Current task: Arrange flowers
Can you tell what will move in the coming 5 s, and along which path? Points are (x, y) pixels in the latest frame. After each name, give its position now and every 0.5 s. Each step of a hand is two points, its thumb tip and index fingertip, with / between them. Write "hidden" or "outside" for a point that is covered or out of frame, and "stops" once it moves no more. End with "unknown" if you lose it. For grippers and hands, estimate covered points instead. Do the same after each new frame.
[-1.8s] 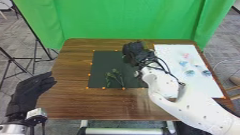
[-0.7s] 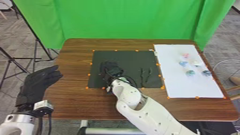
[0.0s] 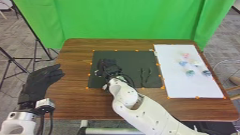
small white flower: (98, 73) (103, 80) (100, 79) stops
round pale blue flower: (190, 73) (190, 73) (190, 73) (190, 73) (190, 73) (190, 73) (190, 73) hidden hidden hidden (175, 69)
left robot hand: (56, 72)/(60, 65) (57, 72)/(61, 65) (58, 71)/(63, 64) (55, 74)/(60, 67) (50, 80)/(54, 73) (51, 81)/(55, 73) stops
right robot hand: (98, 74)/(98, 69) (103, 78)/(100, 70) (102, 77)/(99, 69) (105, 64)/(105, 55) (118, 54)/(119, 42) (170, 65)/(173, 56) (186, 74)/(191, 68) (187, 76)/(191, 71) (187, 76)/(190, 72) (185, 76)/(188, 72) (173, 71)/(174, 67)

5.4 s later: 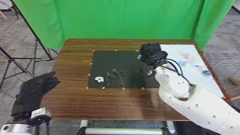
round pale blue flower: (141, 57) (115, 52) (106, 67) (106, 67) (105, 68) stops
left robot hand: (51, 80)/(55, 72) (52, 76)/(57, 68) (57, 73)/(61, 65) (58, 72)/(63, 65) (58, 72)/(63, 64) (59, 71)/(64, 64) (58, 73)/(63, 65) (55, 77)/(59, 69) (52, 81)/(56, 73) (52, 83)/(56, 75) (53, 83)/(58, 75)
right robot hand: (140, 59)/(140, 54) (114, 55)/(115, 49) (105, 69)/(106, 64) (105, 69)/(106, 64) (104, 70)/(104, 63) (102, 70)/(102, 62) (110, 69)/(110, 60) (132, 64)/(133, 56) (154, 60)/(157, 53) (177, 64)/(182, 57) (196, 71)/(203, 65)

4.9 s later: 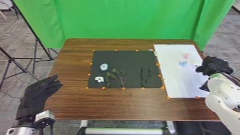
left robot hand: (53, 83)/(58, 75) (54, 83)/(58, 75) (54, 82)/(59, 75) (55, 82)/(60, 74) (55, 81)/(60, 74) (54, 82)/(59, 74) (53, 81)/(57, 74) (53, 80)/(58, 72) (55, 76)/(60, 69) (57, 75)/(62, 67) (58, 75)/(63, 68)
right robot hand: (196, 70)/(203, 64) (198, 73)/(204, 67) (200, 75)/(206, 70) (201, 76)/(205, 71) (201, 76)/(205, 72) (190, 71)/(192, 67) (153, 62)/(154, 57) (121, 63)/(120, 58) (109, 70)/(109, 65) (109, 73)/(108, 67) (109, 72)/(108, 65)

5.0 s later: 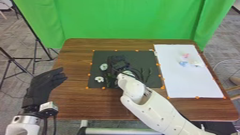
sky blue flower: (183, 64) (183, 64) (183, 64) (183, 64) (183, 64) hidden hidden hidden (175, 60) (157, 52) (130, 59)
left robot hand: (58, 75)/(63, 68) (57, 77)/(62, 70) (56, 79)/(61, 72) (56, 81)/(61, 74) (57, 82)/(62, 74) (58, 81)/(63, 74) stops
right robot hand: (109, 72)/(108, 65) (118, 66)/(118, 58) (126, 60)/(127, 51) (135, 54)/(136, 44) (174, 60)/(178, 55) (180, 65)/(184, 60) (181, 67)/(184, 62) (180, 67)/(182, 63) (176, 64)/(178, 60) (157, 56)/(159, 51) (132, 63)/(132, 57)

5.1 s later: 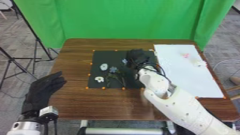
sky blue flower: (125, 62) (123, 67) (122, 68) stops
large cream white flower: (200, 63) (200, 63) (200, 63) (200, 63) hidden (200, 63) (200, 63) (197, 65) (188, 65) (166, 63) (145, 65)
right robot hand: (127, 65)/(127, 60) (126, 71)/(125, 65) (125, 72)/(125, 64) (134, 65)/(135, 56) (175, 55)/(180, 45) (199, 62)/(206, 57) (198, 66)/(204, 61) (194, 66)/(198, 62) (186, 64)/(188, 60) (166, 63)/(167, 59) (146, 66)/(147, 61)

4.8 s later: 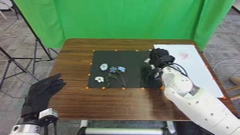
large cream white flower: (149, 62) (140, 69) (138, 68) (136, 68) (136, 69) stops
pink flower: (186, 56) (186, 56) (186, 56) (186, 56) (186, 56) (186, 56) hidden hidden hidden hidden (191, 57)
left robot hand: (56, 81)/(61, 74) (56, 81)/(60, 73) (56, 81)/(61, 73) (56, 81)/(61, 73) (56, 82)/(61, 74) (57, 83)/(61, 76) (58, 83)/(63, 75) (59, 81)/(64, 73) (60, 81)/(65, 73) stops
right robot hand: (150, 63)/(150, 58) (141, 70)/(141, 65) (139, 69)/(139, 63) (139, 69)/(138, 61) (145, 67)/(145, 59) (150, 65)/(152, 57) (167, 59)/(168, 51) (181, 58)/(184, 51) (181, 61)/(184, 55) (184, 60)/(186, 55) (185, 57)/(187, 51)

